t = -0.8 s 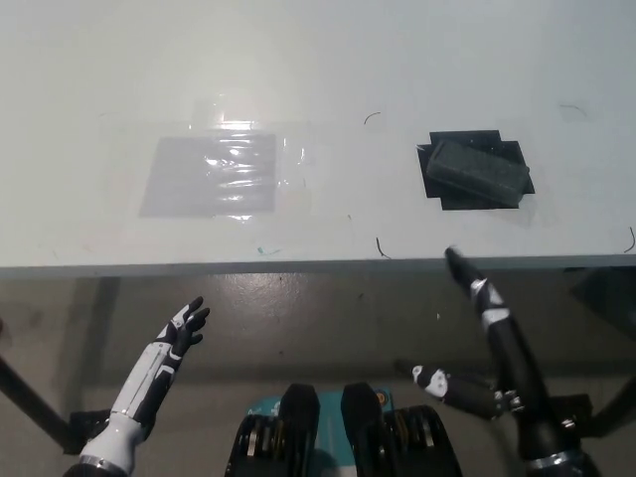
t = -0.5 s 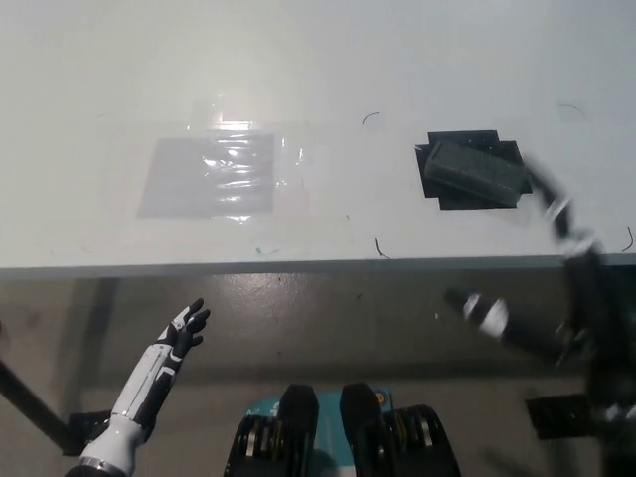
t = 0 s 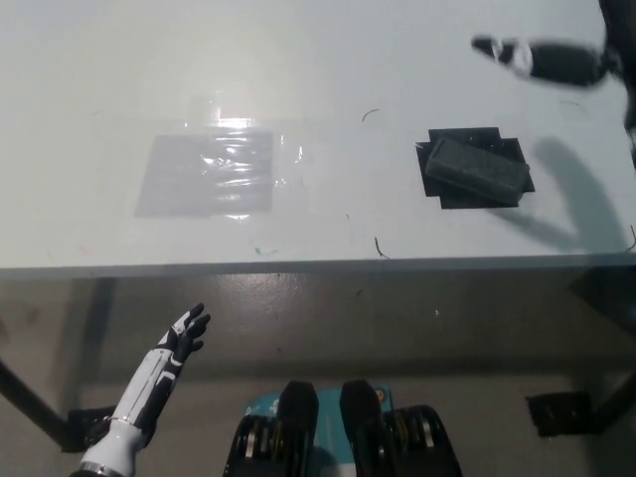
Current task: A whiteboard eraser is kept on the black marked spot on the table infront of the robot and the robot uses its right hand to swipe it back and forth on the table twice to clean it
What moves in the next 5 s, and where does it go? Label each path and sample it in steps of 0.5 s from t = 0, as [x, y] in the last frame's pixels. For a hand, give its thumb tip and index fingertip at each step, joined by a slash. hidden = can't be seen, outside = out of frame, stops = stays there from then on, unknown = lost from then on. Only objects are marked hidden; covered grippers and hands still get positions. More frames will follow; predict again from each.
dark grey whiteboard eraser: [479, 172] [479, 172] [479, 172] [479, 172] [479, 172] [479, 172] [479, 172] [479, 168] [483, 149] [490, 136] [464, 147]
left robot hand: [202, 305]/[209, 316] [202, 308]/[209, 319] [203, 303]/[210, 314] [204, 302]/[211, 313] [205, 303]/[212, 314] [205, 303]/[212, 314] [207, 301]/[214, 312] [209, 299]/[216, 310] [210, 298]/[217, 309] stops
right robot hand: [474, 42]/[566, 0] [445, 39]/[482, 0] [487, 97]/[504, 19] [482, 126]/[483, 51] [482, 155]/[477, 88] [490, 180]/[482, 115] [490, 198]/[481, 132] [484, 195]/[476, 137] [478, 170]/[487, 123] [486, 159]/[495, 108] [469, 171]/[465, 119]

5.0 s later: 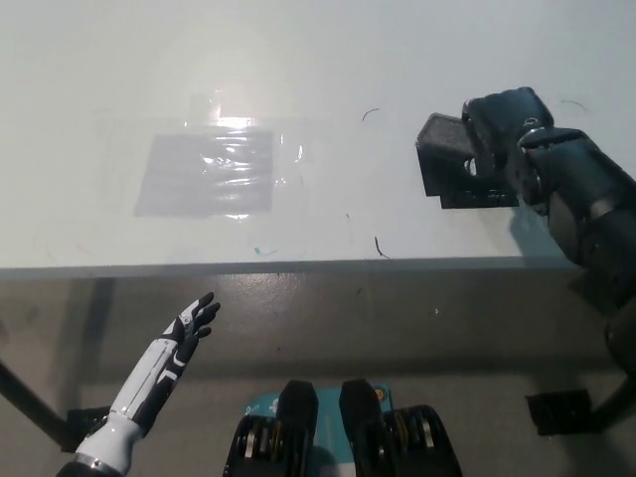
dark grey whiteboard eraser: [464, 147] [375, 167] [285, 194] [415, 167] [525, 166] [605, 175] [529, 169] [386, 184] [511, 173] [491, 178] [494, 178]
left robot hand: [212, 294]/[219, 304] [212, 321]/[219, 332] [198, 316]/[206, 326] [192, 310]/[201, 320] [190, 305]/[198, 314] stops
right robot hand: [469, 171]/[465, 119] [381, 192]/[372, 138] [299, 218]/[275, 164] [423, 193]/[402, 141] [534, 195]/[518, 140] [617, 206]/[606, 147] [541, 201]/[527, 145] [396, 210]/[375, 154] [523, 199]/[501, 142] [490, 200]/[469, 127] [498, 104]/[545, 57]

